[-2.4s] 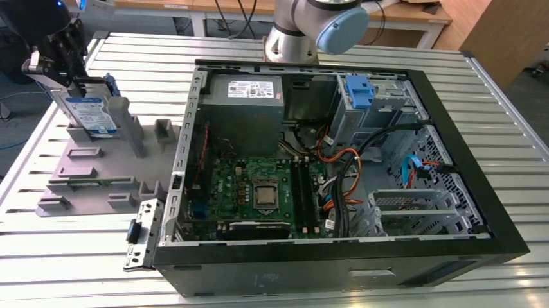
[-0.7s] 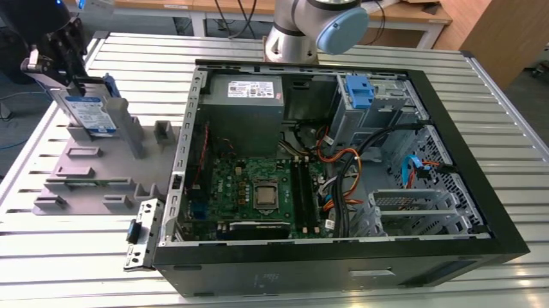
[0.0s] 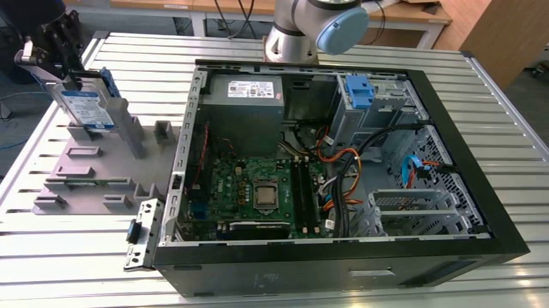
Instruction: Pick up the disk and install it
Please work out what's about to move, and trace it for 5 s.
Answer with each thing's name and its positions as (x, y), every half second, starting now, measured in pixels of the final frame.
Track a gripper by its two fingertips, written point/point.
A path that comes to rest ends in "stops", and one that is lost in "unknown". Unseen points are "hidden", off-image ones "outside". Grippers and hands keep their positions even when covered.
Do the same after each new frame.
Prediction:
hard disk in blue caddy: (88, 104) (87, 103) (86, 101) (86, 100) (85, 99) (85, 98) (84, 97) (83, 95) stops
black robot gripper: (73, 87)/(77, 80) (72, 86)/(76, 78) (71, 84)/(75, 77) (70, 83)/(74, 75) (69, 82)/(73, 74) (68, 81)/(73, 73) (68, 80)/(72, 72) (67, 78)/(71, 70) stops

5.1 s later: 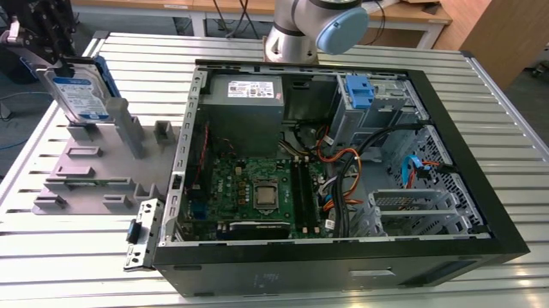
hard disk in blue caddy: (81, 92) (78, 88) (77, 86) (76, 82) (74, 78) (72, 74) (68, 67) (65, 60) (61, 54) (56, 44) (51, 34)
black robot gripper: (64, 74)/(69, 67) (62, 70)/(66, 62) (60, 67)/(65, 59) (57, 63)/(61, 55) (55, 59)/(59, 51) (51, 54)/(56, 46) (46, 47)/(51, 39) (41, 39)/(45, 31) (37, 31)/(41, 24) (30, 20)/(34, 12) (26, 13)/(30, 5)

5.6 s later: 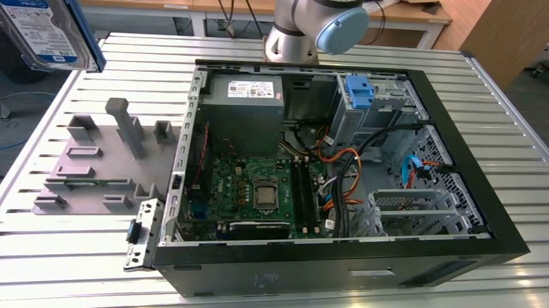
hard disk in blue caddy: (45, 21) (41, 15) (39, 11) (39, 10) (41, 10) (48, 10) (54, 11) (58, 11) stops

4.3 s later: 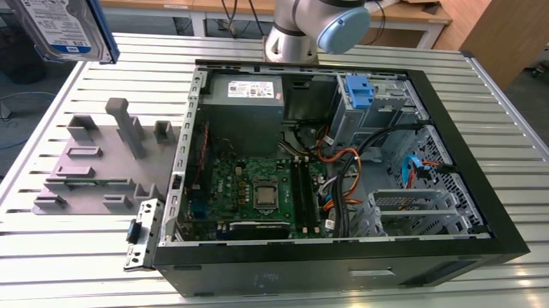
hard disk in blue caddy: (59, 11) (60, 11) (60, 11) (60, 9) (59, 9) (59, 9) (60, 9) (64, 9) (70, 9) (80, 9) (89, 9)

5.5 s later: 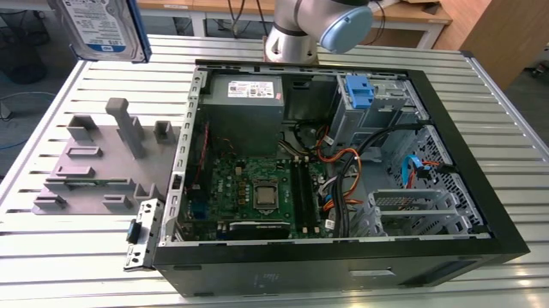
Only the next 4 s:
hard disk in blue caddy: (96, 9) (101, 10) (105, 10) (108, 10) (110, 10) (112, 10) stops

